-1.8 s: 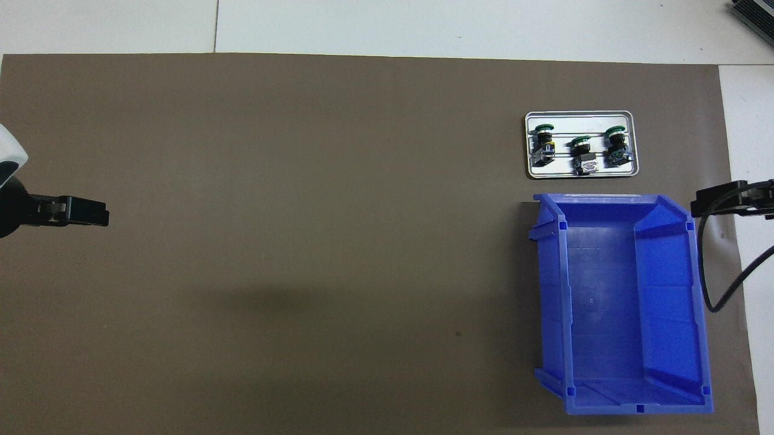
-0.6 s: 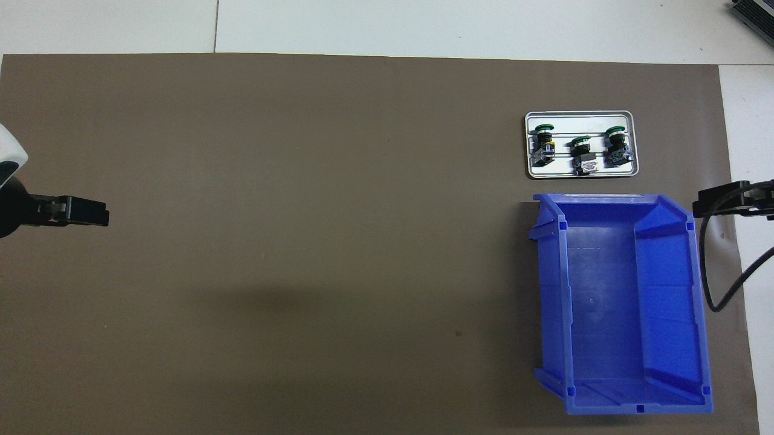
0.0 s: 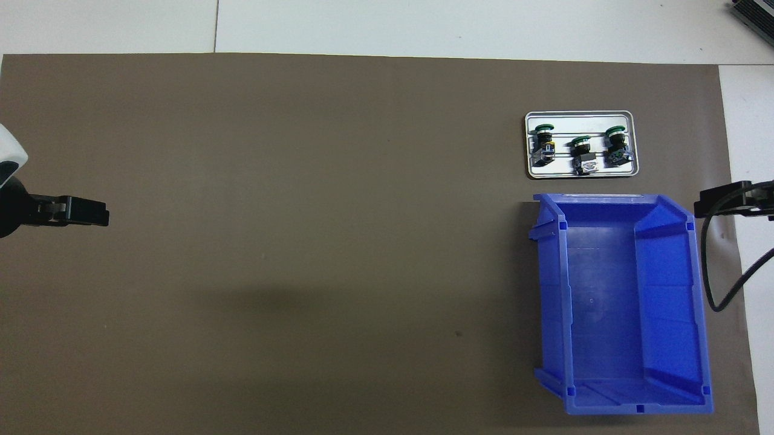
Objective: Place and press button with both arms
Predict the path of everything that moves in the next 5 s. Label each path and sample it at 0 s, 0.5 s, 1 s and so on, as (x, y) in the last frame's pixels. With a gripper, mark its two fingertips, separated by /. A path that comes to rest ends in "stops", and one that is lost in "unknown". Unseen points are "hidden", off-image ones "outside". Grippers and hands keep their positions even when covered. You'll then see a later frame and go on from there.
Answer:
green push button: (584, 156) (584, 156) (584, 156) (584, 156) (584, 156) (584, 156) (584, 156) (586, 146) (593, 127) (584, 109) (508, 124)
robot's right gripper: (768, 213)/(699, 211) (767, 215)/(699, 212) (757, 198)/(690, 197) (708, 167)/(649, 168) (654, 144)/(606, 146) (618, 147)/(577, 154) (605, 155)/(570, 162) (589, 159)/(571, 162) (603, 131)/(584, 131) (606, 120)/(587, 109) (505, 148)/(496, 127)

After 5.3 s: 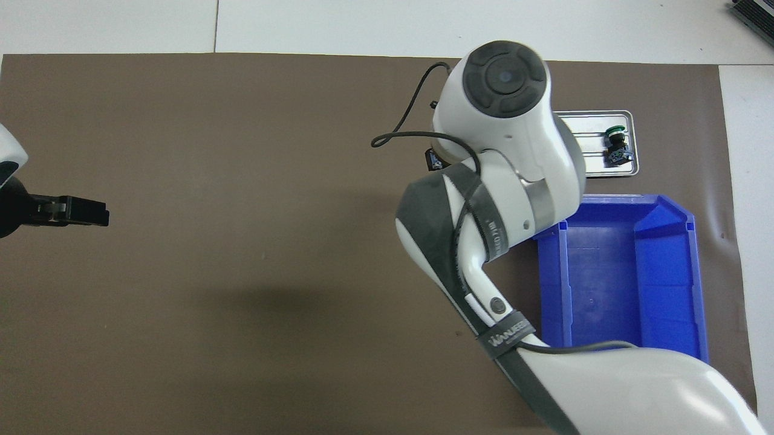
green push button: (444, 150) hidden hidden hidden (331, 245) stops
robot's right gripper: (443, 172)/(440, 150) (351, 226)/(352, 206) (332, 240)/(334, 220) (330, 257)/(330, 234) (346, 260)/(342, 214) (465, 220)/(443, 172) (629, 181)/(579, 149) (729, 193)/(662, 179) (744, 202)/(676, 190) (746, 199)/(677, 189) (751, 201)/(681, 191)

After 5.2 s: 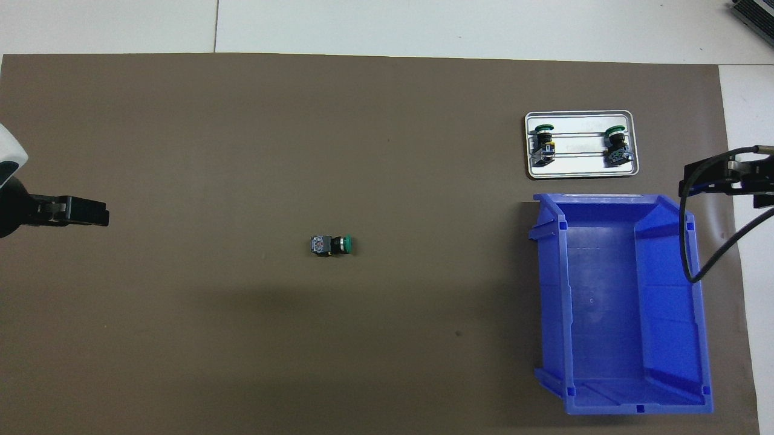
robot's left gripper: (105, 219)/(41, 219) (105, 219)/(41, 219) (105, 219)/(41, 219) (105, 219)/(41, 219) (105, 219)/(41, 219) (105, 219)/(41, 219) (118, 218)/(54, 214) (242, 251)/(197, 211) (336, 303)/(312, 258) (347, 278)/(333, 240) (341, 264)/(331, 228)
robot's right gripper: (754, 200)/(684, 190) (743, 201)/(676, 190) (741, 202)/(674, 191) stops

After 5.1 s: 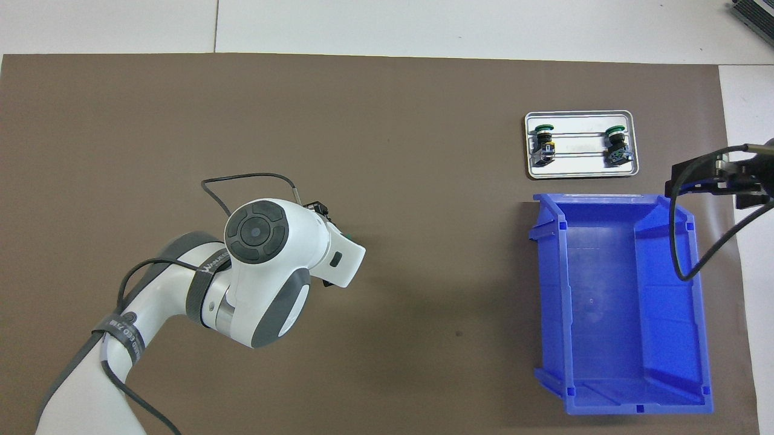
green push button: (331, 245) hidden hidden hidden hidden hidden hidden (265, 194) (288, 223) (314, 247) (326, 269)
robot's left gripper: (342, 265)/(332, 229) (347, 261)/(337, 228) (348, 262)/(339, 228) (349, 255)/(345, 234) (348, 247)/(344, 230) (317, 198)/(308, 181) (286, 185)/(278, 168) (270, 207)/(265, 190) (295, 233)/(290, 215) (326, 252)/(321, 233) (336, 278)/(333, 258)

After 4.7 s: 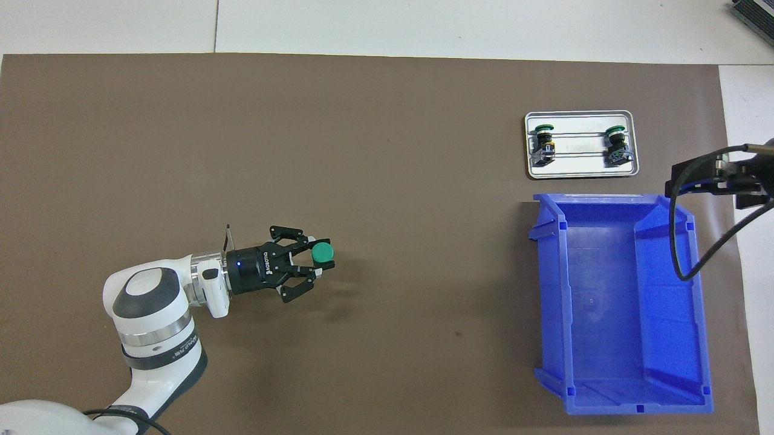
green push button: (323, 254) (328, 276) (328, 282) (329, 287) (330, 292) stops
robot's left gripper: (333, 261)/(329, 242) (338, 286)/(335, 266) (338, 291)/(336, 271) (340, 297)/(338, 278) (342, 301)/(340, 282) (342, 307)/(340, 287) (342, 308)/(340, 288) (337, 328)/(333, 283) (337, 329)/(334, 284) (336, 329)/(336, 281) (331, 265)/(332, 218)

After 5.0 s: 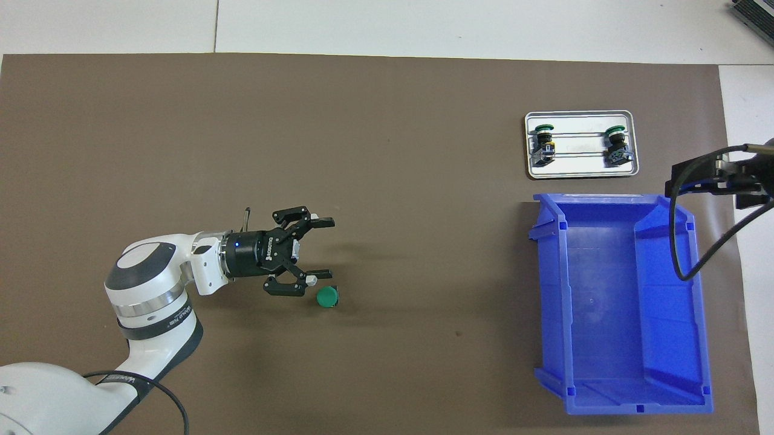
robot's left gripper: (331, 272)/(333, 225) (334, 221)/(325, 181) (251, 176)/(232, 139) (74, 165)/(31, 129) (61, 173)/outside (118, 177)/(44, 172) (100, 191)/(28, 189) (124, 195)/(58, 194) (117, 166)/(50, 163) (115, 163)/(47, 160) (114, 188)/(47, 186)

